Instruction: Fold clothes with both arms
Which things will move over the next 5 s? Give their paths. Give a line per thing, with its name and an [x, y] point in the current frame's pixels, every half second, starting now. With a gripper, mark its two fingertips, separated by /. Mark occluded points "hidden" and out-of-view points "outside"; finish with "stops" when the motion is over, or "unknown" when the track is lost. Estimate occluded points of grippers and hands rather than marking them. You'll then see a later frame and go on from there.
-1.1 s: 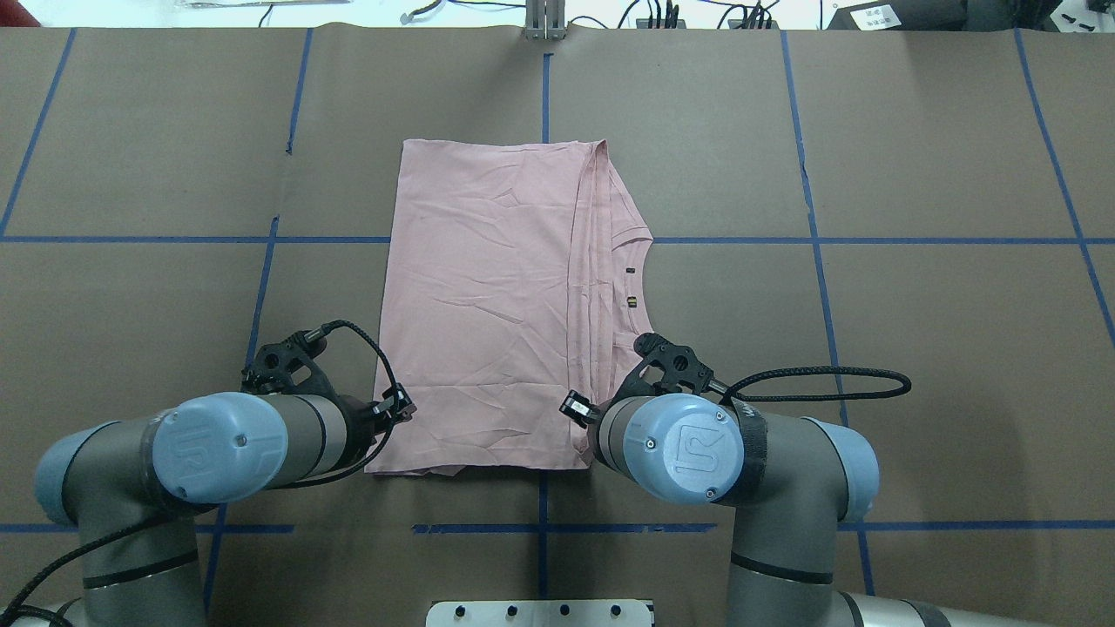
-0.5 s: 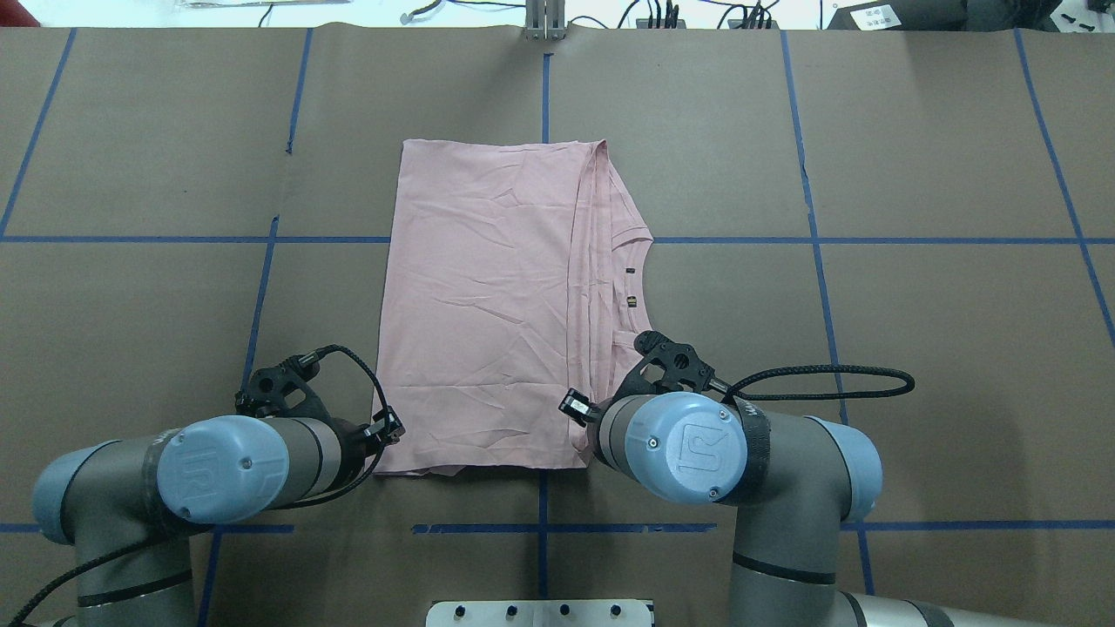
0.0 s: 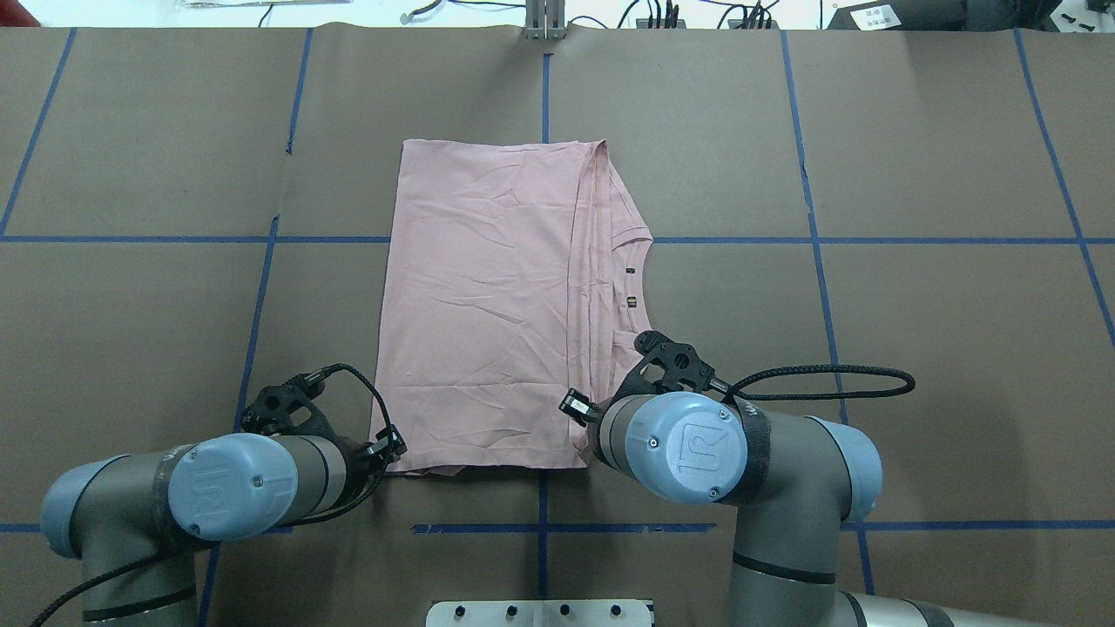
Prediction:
pink shirt: [509, 308] [509, 308] [515, 322] [526, 344] [534, 301] [535, 279] [534, 269] [533, 258] stops
robot's left gripper: [364, 476]/[397, 454] [363, 478]/[391, 459] [382, 468]/[382, 467] [385, 471]/[386, 471] [403, 364]/[404, 363] [408, 252]/[408, 251] [401, 203]/[402, 203] [407, 195]/[408, 194] [378, 162]/[406, 152] [346, 142]/[400, 123] [216, 115]/[273, 104]
robot's right gripper: [594, 424]/[596, 426] [593, 424]/[595, 426] [597, 423]/[599, 424] [621, 442]/[624, 444] [621, 320]/[624, 322] [601, 216]/[603, 218] [600, 195]/[602, 197] [608, 187]/[610, 189] [624, 133]/[651, 151] [642, 94]/[693, 126] [698, 130]/[753, 162]

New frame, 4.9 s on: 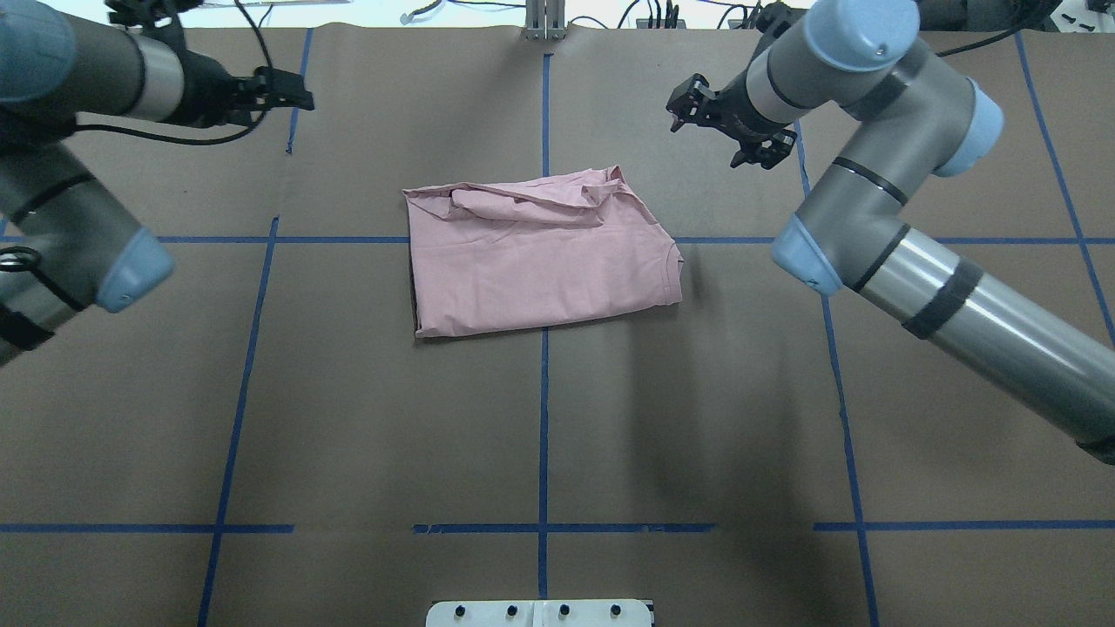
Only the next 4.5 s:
robot's left gripper: [246, 117]/[302, 104] outside/[53, 89] outside outside outside outside outside outside outside outside
robot's right gripper: [682, 127]/[736, 159] [877, 146]/[938, 162] [1091, 182]/outside outside outside outside outside stops

